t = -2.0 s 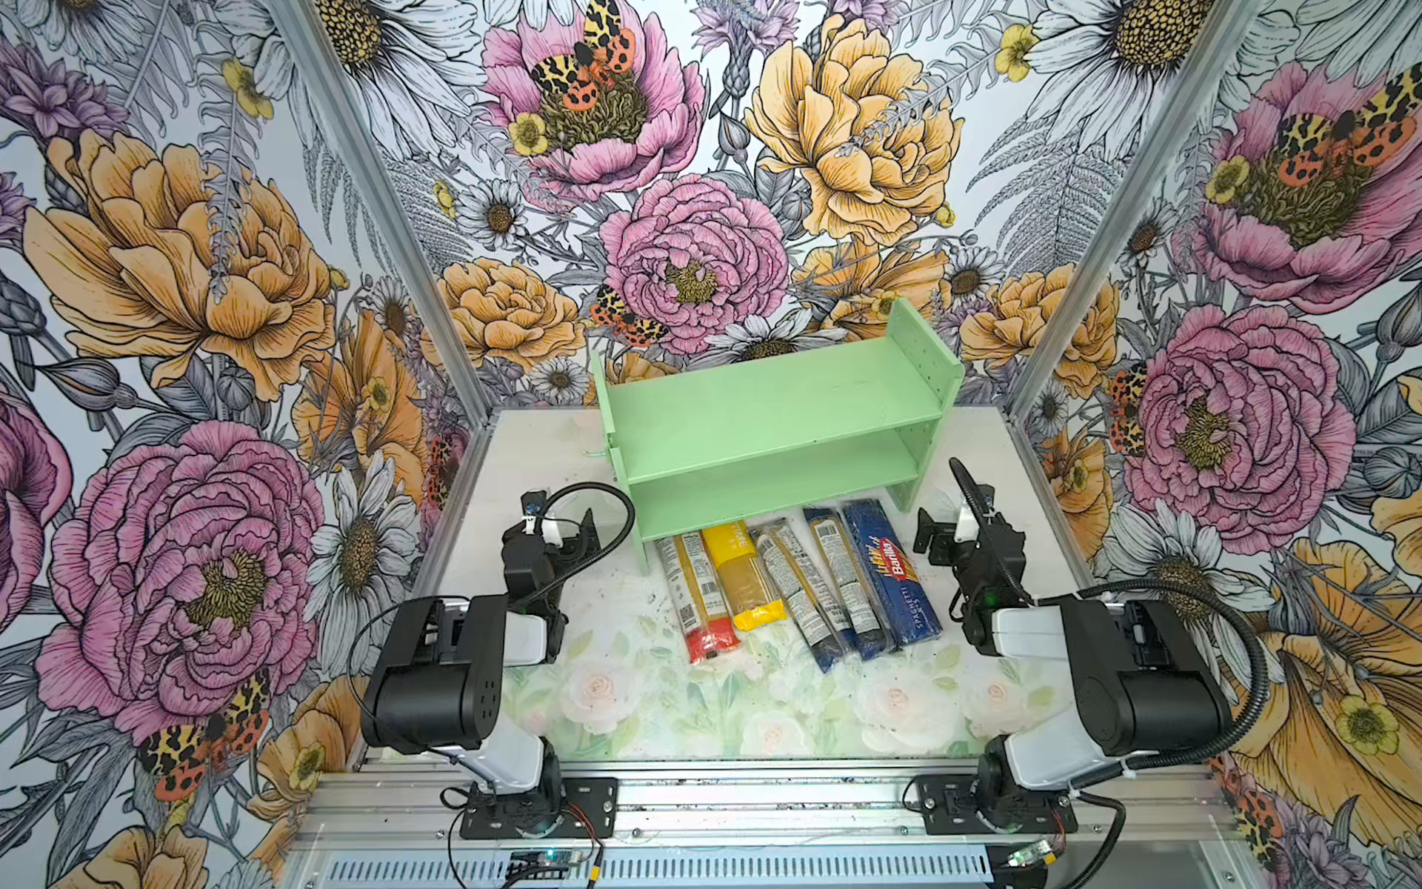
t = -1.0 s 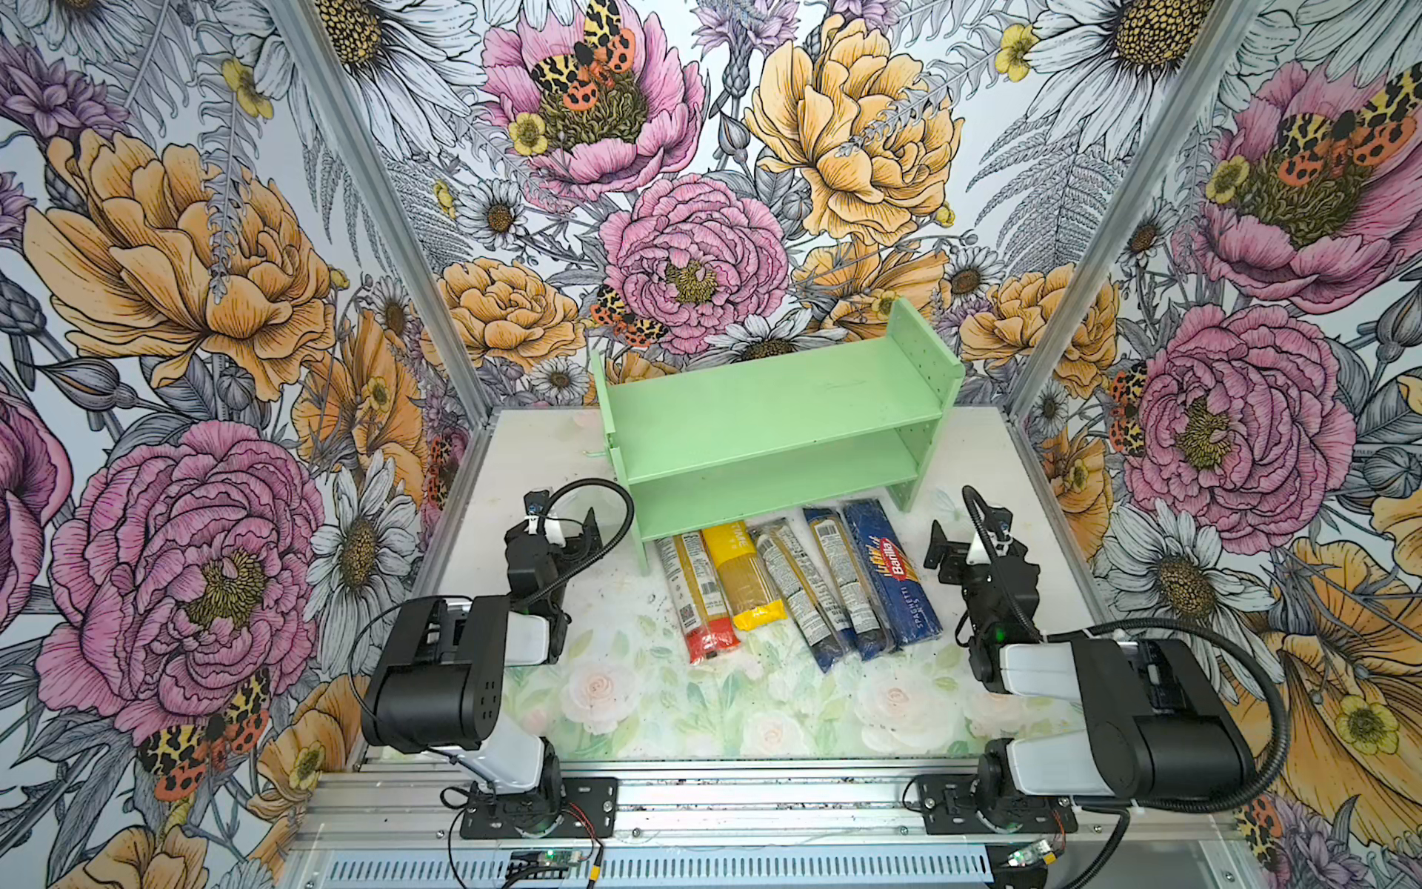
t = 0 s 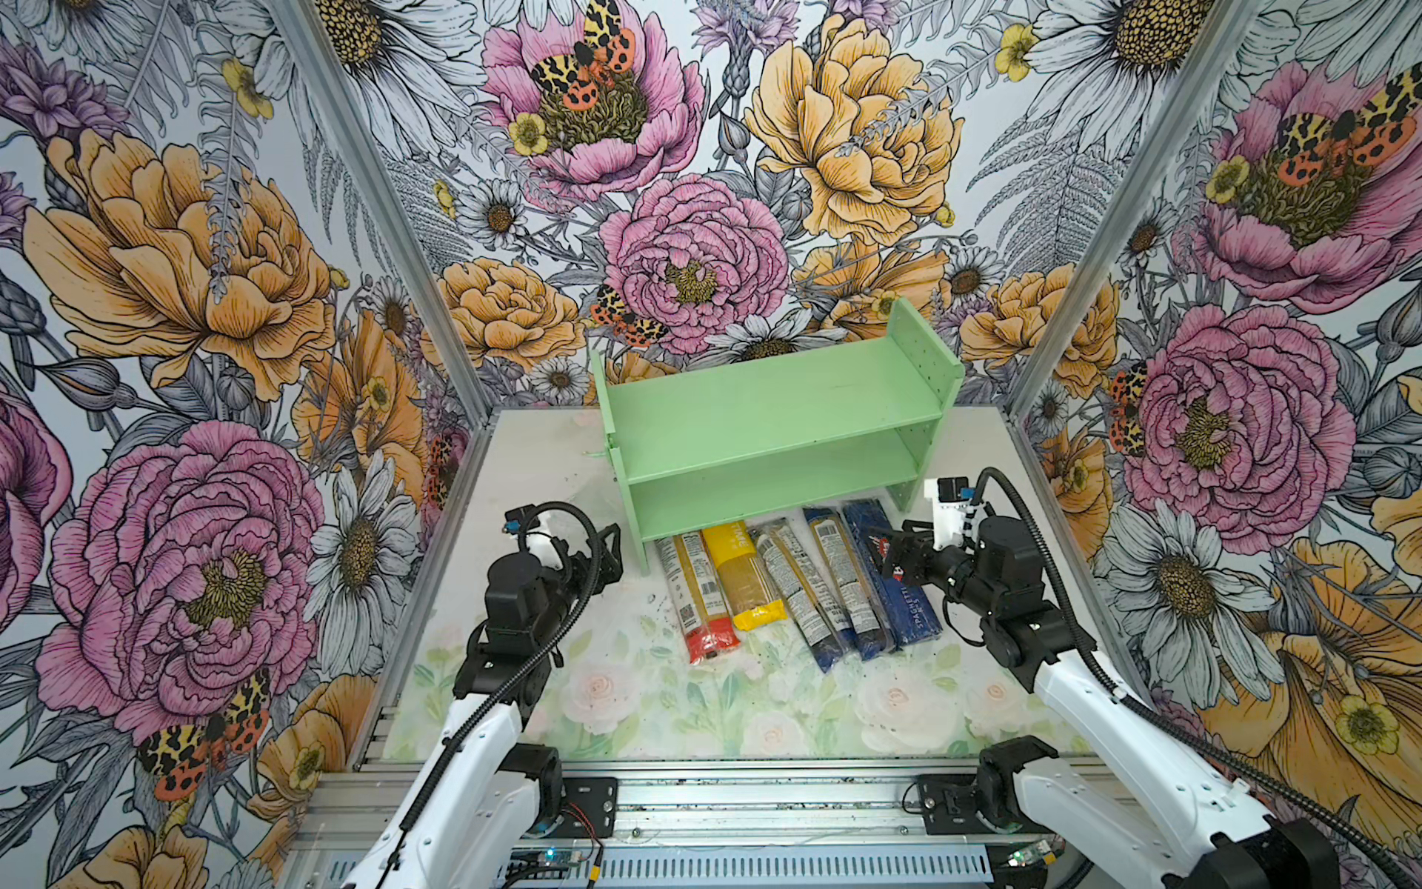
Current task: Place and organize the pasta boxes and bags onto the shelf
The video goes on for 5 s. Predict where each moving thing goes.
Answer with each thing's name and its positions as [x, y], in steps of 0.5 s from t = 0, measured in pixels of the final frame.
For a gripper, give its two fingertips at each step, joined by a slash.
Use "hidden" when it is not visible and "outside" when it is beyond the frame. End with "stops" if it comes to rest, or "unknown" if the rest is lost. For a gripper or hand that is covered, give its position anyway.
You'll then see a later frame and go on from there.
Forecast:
robot's left gripper: [567, 543]/[618, 529] [592, 589]/[638, 581] [613, 603]/[659, 598] [633, 626]/[689, 623] [636, 621]/[695, 611] [660, 619]/[718, 607] [679, 619]/[737, 607] [680, 629]/[734, 617] [678, 627]/[734, 613] [678, 626]/[733, 612] [686, 624]/[716, 615]
robot's right gripper: [862, 530]/[903, 525] [830, 563]/[870, 554] [781, 590]/[823, 575] [784, 581]/[829, 568] [786, 583]/[832, 570] stops

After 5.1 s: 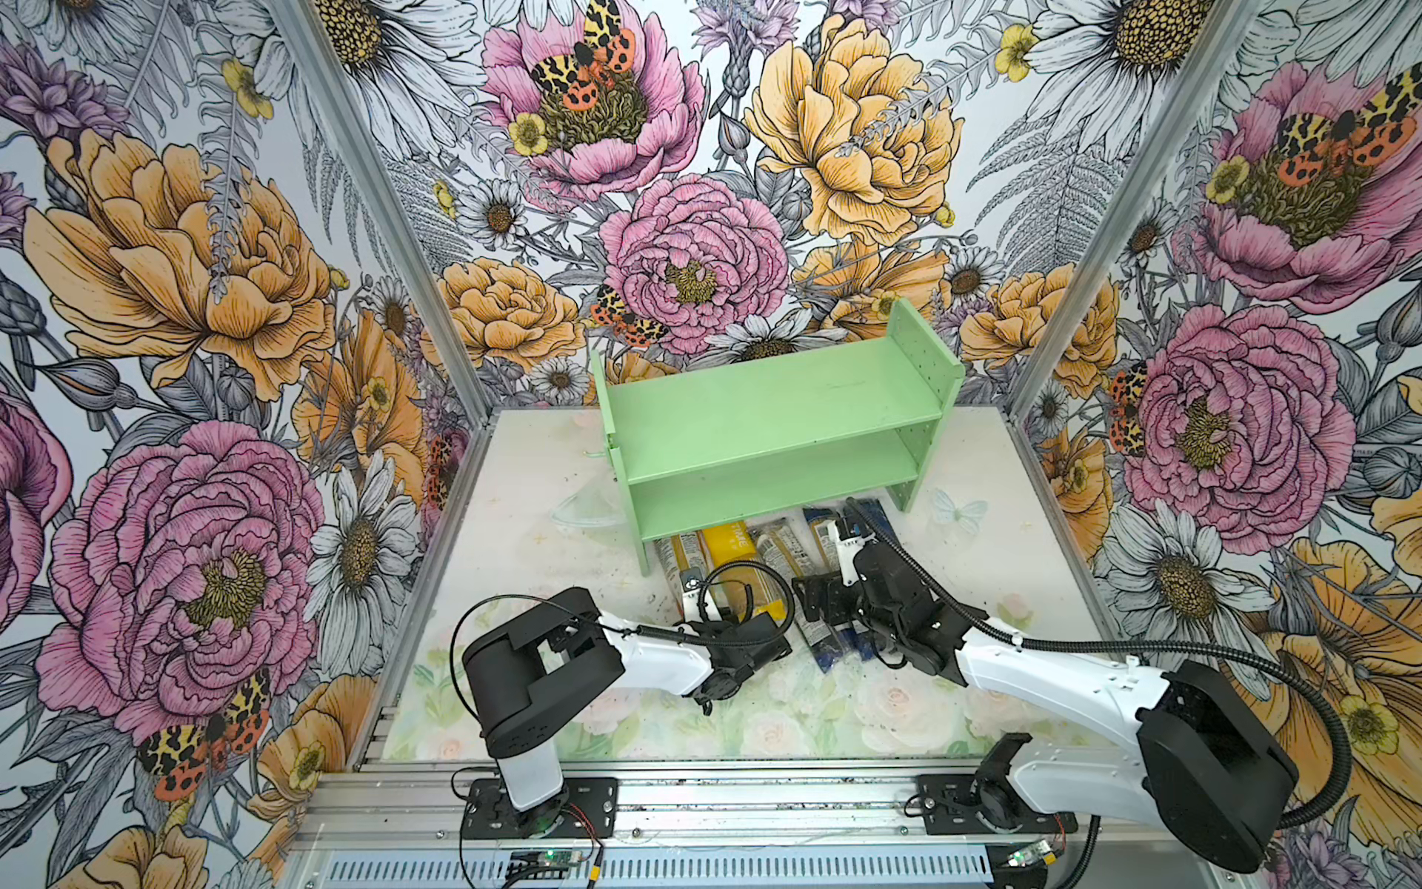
red-ended spaghetti bag: [693, 587] [695, 587] [699, 593] [704, 602] [740, 606] [760, 605] [774, 573] [783, 519] [772, 428] [713, 374] [667, 376]
robot's left gripper: [687, 623]/[714, 615] [695, 615]/[708, 611] [694, 631]/[709, 629] [701, 645]/[716, 643] [727, 647]/[744, 647] [739, 648]/[757, 650] [758, 626]/[776, 629] [756, 582]/[776, 586] [769, 496]/[791, 500] [706, 421]/[726, 419] [676, 431]/[694, 428]

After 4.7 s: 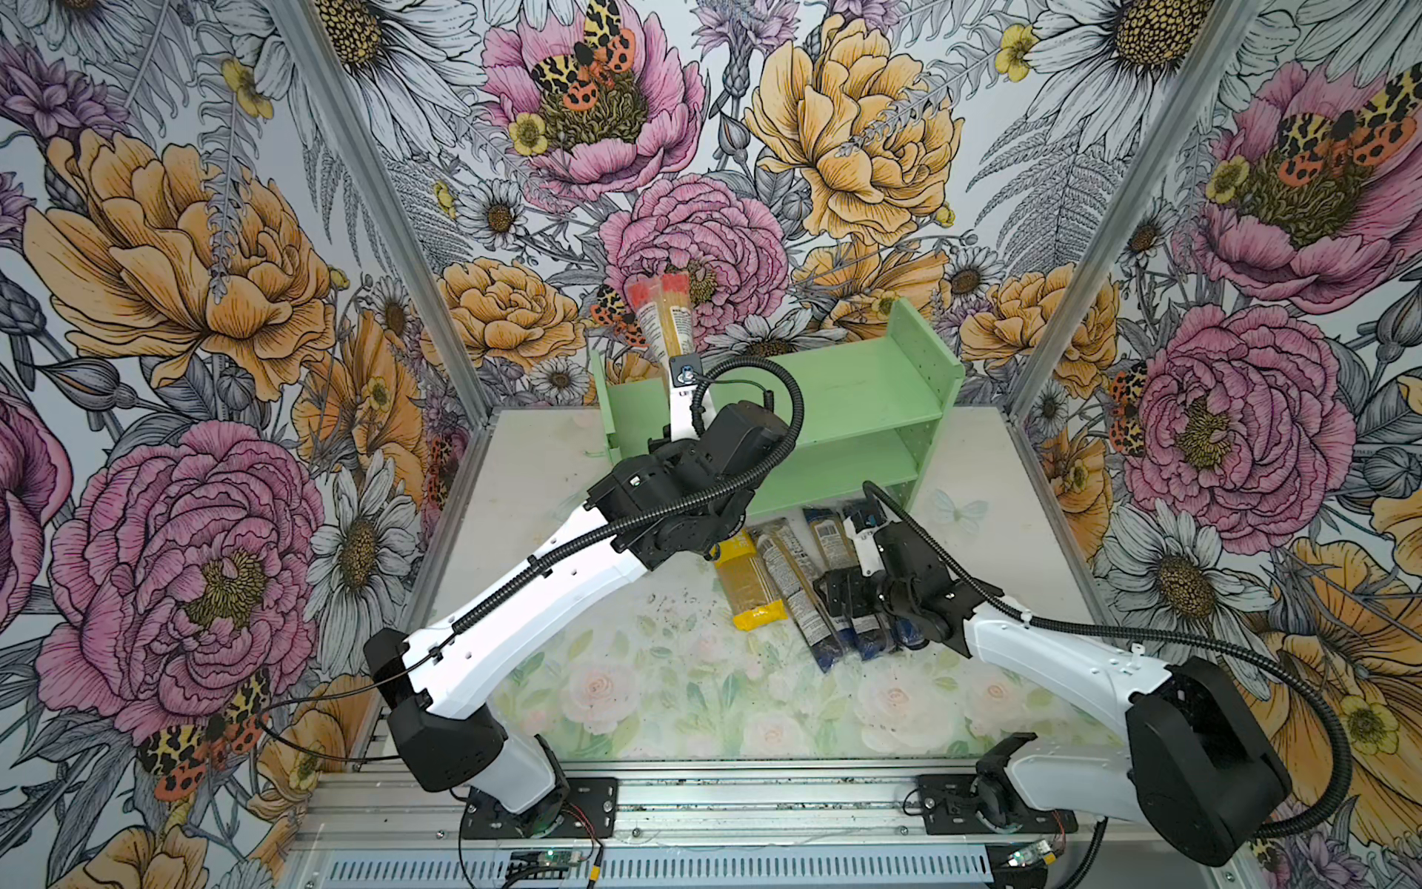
red-ended spaghetti bag: [675, 367] [660, 384] [656, 401] [653, 412] stops
robot's left gripper: [682, 423]/[701, 420] [667, 434]/[685, 431] [658, 443]/[674, 439] [657, 452]/[673, 449] [654, 451]/[671, 448] [655, 451]/[672, 448] [647, 456]/[677, 450] [642, 461]/[679, 453] stops

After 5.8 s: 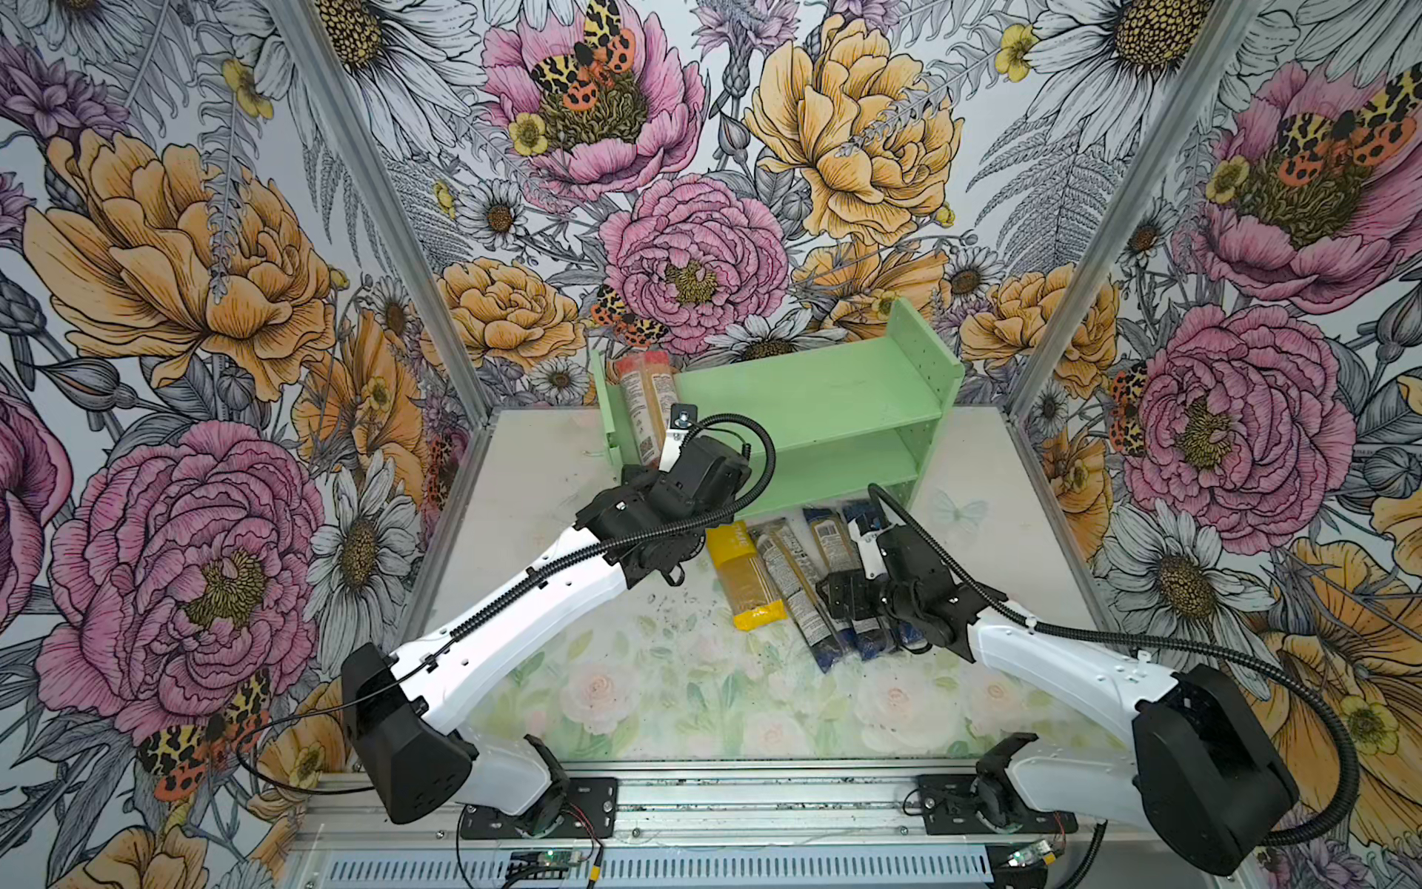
robot's left gripper: [647, 474]/[715, 479] [642, 484]/[716, 486] [633, 534]/[705, 534] [654, 582]/[721, 585] [654, 608]/[718, 607] [667, 615]/[728, 616] [679, 617]/[739, 621] [669, 623]/[730, 627] [690, 620]/[749, 627] [709, 614]/[767, 619] [700, 614]/[754, 613]
robot's right gripper: [818, 587]/[864, 580] [816, 590]/[862, 582] [808, 592]/[854, 581] [792, 593]/[838, 579] [783, 586]/[830, 576] [776, 598]/[823, 584] [758, 603]/[803, 585] [752, 613]/[795, 590] [807, 587]/[855, 571] [820, 590]/[869, 575] [823, 590]/[871, 576]

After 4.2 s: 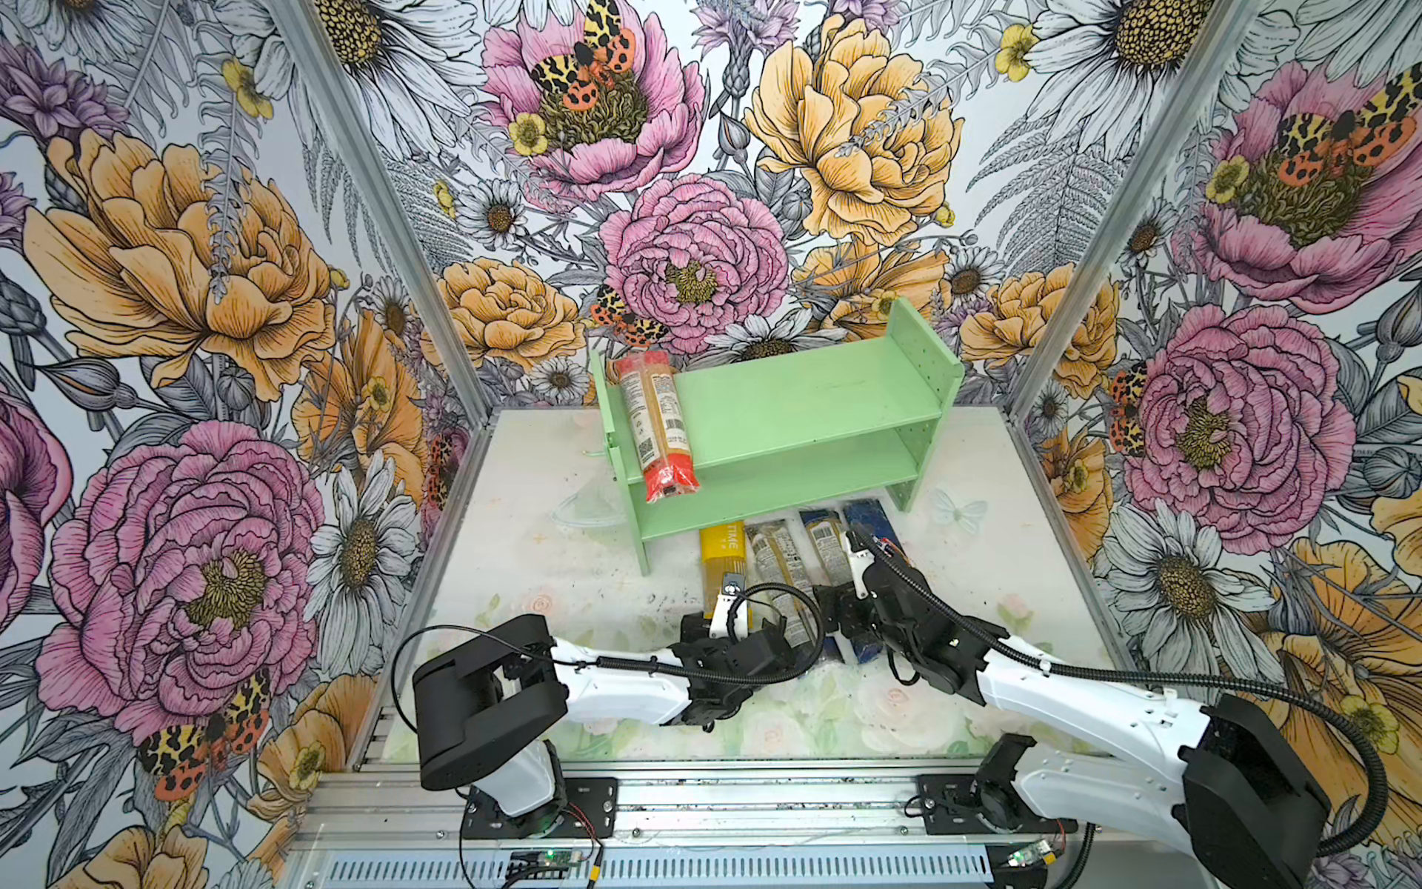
yellow spaghetti bag: [724, 573] [724, 573] [724, 573] [724, 573] [729, 575] [734, 581] [738, 592] [740, 606] [743, 609] stops
clear spaghetti bag with navy ends: [793, 596] [793, 596] [793, 596] [793, 596] [795, 596] [798, 600] [804, 610] [813, 626] stops
robot's left gripper: [705, 615]/[764, 623] [702, 613]/[758, 615] [700, 613]/[753, 611] [712, 609]/[741, 607] [718, 613]/[745, 613] [720, 629]/[746, 630] [726, 645]/[753, 648] [719, 650]/[748, 654] stops
robot's right gripper: [814, 590]/[862, 574] [822, 590]/[871, 576] [823, 590]/[871, 577] [824, 593]/[872, 579] [826, 590]/[875, 577] [830, 587]/[879, 575] [832, 588]/[881, 577] [827, 604]/[873, 591] [805, 622]/[848, 602] [798, 619]/[843, 600] [798, 603]/[842, 587]

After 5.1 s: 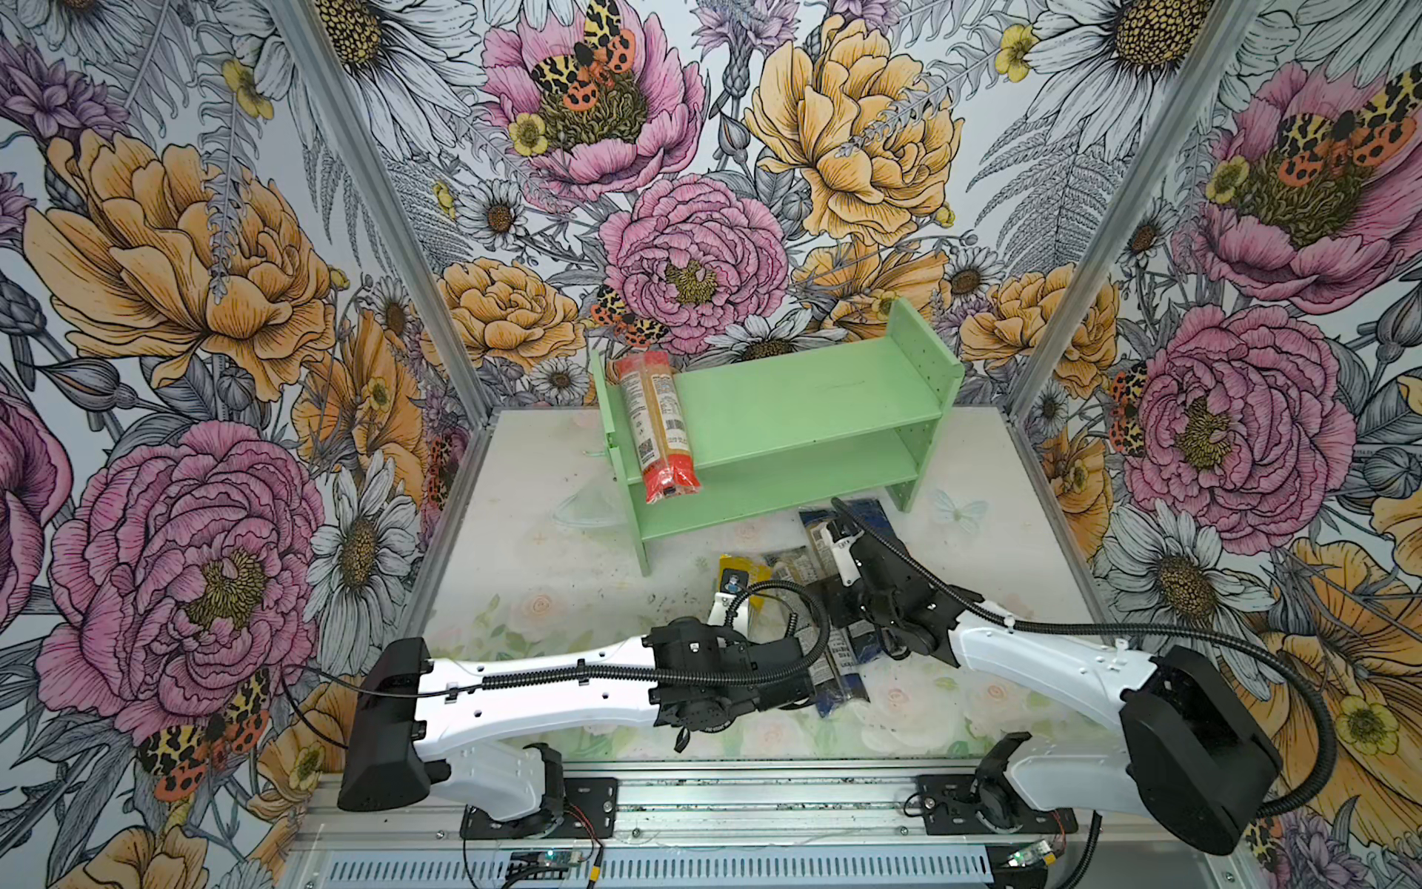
yellow spaghetti bag: [744, 620] [764, 591] [798, 560] [791, 495] [760, 423] [758, 405] [766, 412] [763, 423] [746, 428] stops
robot's left gripper: [712, 649]/[743, 655] [730, 620]/[763, 627] [762, 598]/[798, 610] [765, 547]/[805, 557] [742, 473]/[781, 470] [749, 445]/[784, 437] [767, 440]/[798, 433] [767, 443]/[797, 438] [741, 460]/[771, 455] stops
robot's right gripper: [801, 593]/[845, 577] [819, 590]/[864, 575] [829, 591]/[875, 579] stops

